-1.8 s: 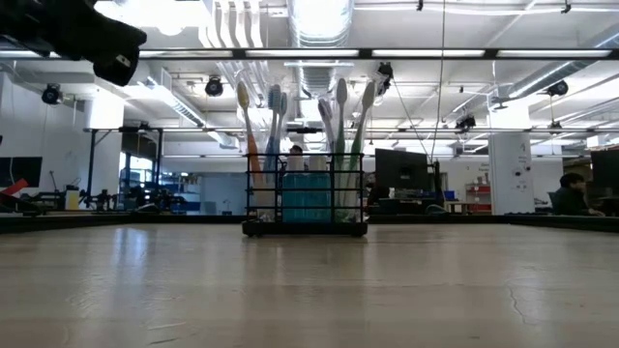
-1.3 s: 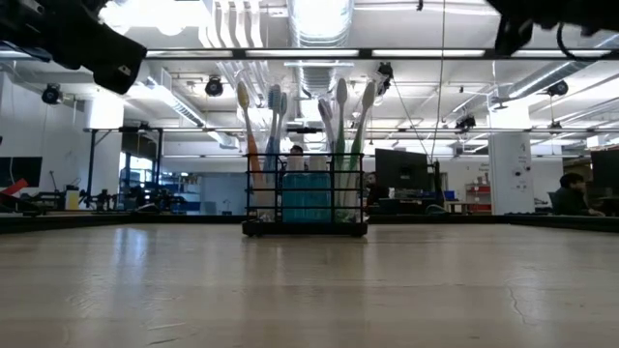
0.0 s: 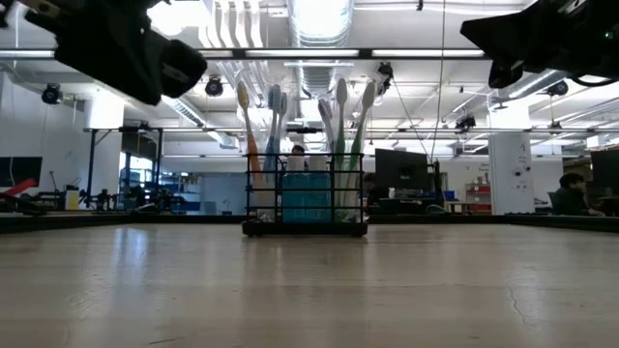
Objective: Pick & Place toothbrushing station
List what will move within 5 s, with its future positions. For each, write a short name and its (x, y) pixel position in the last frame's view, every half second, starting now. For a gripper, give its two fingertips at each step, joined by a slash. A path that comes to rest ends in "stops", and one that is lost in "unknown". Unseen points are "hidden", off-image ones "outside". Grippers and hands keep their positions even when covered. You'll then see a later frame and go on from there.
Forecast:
blue and white toothbrush in clear wrapper: hidden hidden hidden hidden (209, 238) (237, 168) (246, 76) (266, 61) (275, 59) (265, 48) (259, 10)
robot's left gripper: (161, 88)/(157, 87) (53, 74)/outside outside outside (164, 241)/(162, 241) (192, 149)/(192, 149) (202, 76)/(202, 76) (220, 60)/(220, 60) (232, 57)/(232, 57) (227, 34)/(221, 35) outside
robot's right gripper: (461, 28)/(461, 28) (461, 26)/(461, 26) (459, 34)/(459, 34) (458, 44)/(458, 44) (456, 49)/(456, 50) (406, 65)/(405, 65) (366, 16)/(361, 32) (301, 52)/(300, 68) (302, 70)/(302, 77) (303, 72)/(303, 73) (301, 18)/(301, 19)

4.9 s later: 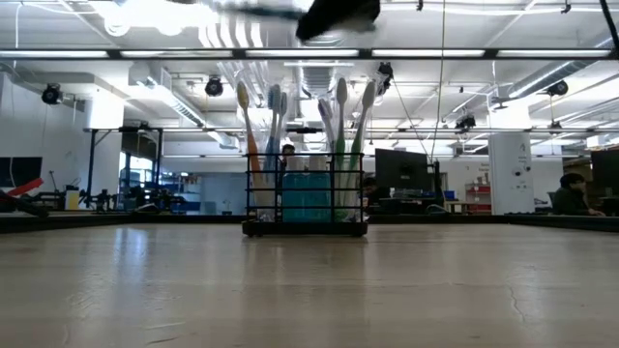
blue and white toothbrush in clear wrapper: (259, 10) hidden hidden hidden hidden (288, 0) (256, 0) (219, 12) (208, 25) (184, 39) (181, 44)
robot's left gripper: outside outside outside outside outside outside outside outside (223, 17)/(222, 15) (183, 3)/(180, 1) (173, 24)/(171, 23)
robot's right gripper: (301, 45)/(301, 46) outside outside outside outside outside outside outside outside outside outside

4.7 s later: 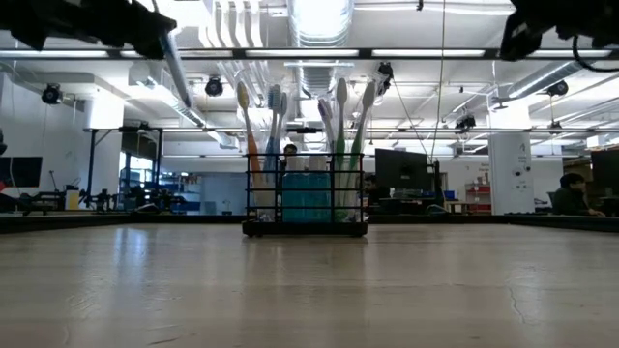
blue and white toothbrush in clear wrapper: (169, 45) (189, 43) (239, 72) (270, 97) (271, 125) (273, 150) stops
robot's left gripper: (172, 16)/(169, 14) (194, 38)/(192, 37) (258, 57)/(257, 56) (279, 93)/(279, 92) (279, 118)/(278, 118) (288, 147)/(288, 146) (284, 125)/(281, 119) (279, 124)/(278, 120) (273, 134)/(273, 134) (270, 128)/(269, 126) (255, 88)/(250, 80)

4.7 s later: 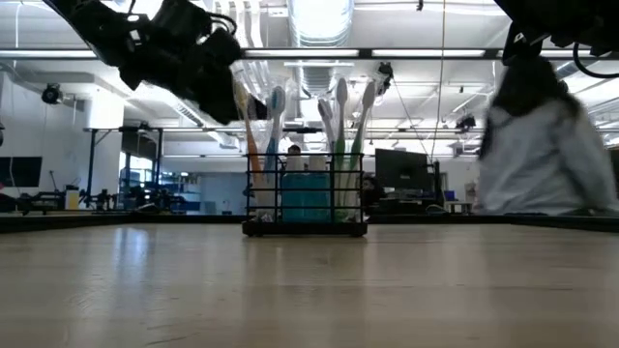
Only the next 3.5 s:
robot's left gripper: (269, 112)/(266, 108) (229, 64)/(223, 56) (154, 49)/(154, 49) (146, 73)/(146, 73) (153, 73)/(152, 73) (155, 90)/(154, 90) (159, 107)/(159, 106) (163, 117)/(163, 116)
robot's right gripper: outside outside (476, 25)/(475, 25) (484, 31)/(484, 31) (489, 57)/(489, 57) (480, 86)/(479, 86) (476, 97)/(476, 97) (475, 98)/(475, 98)

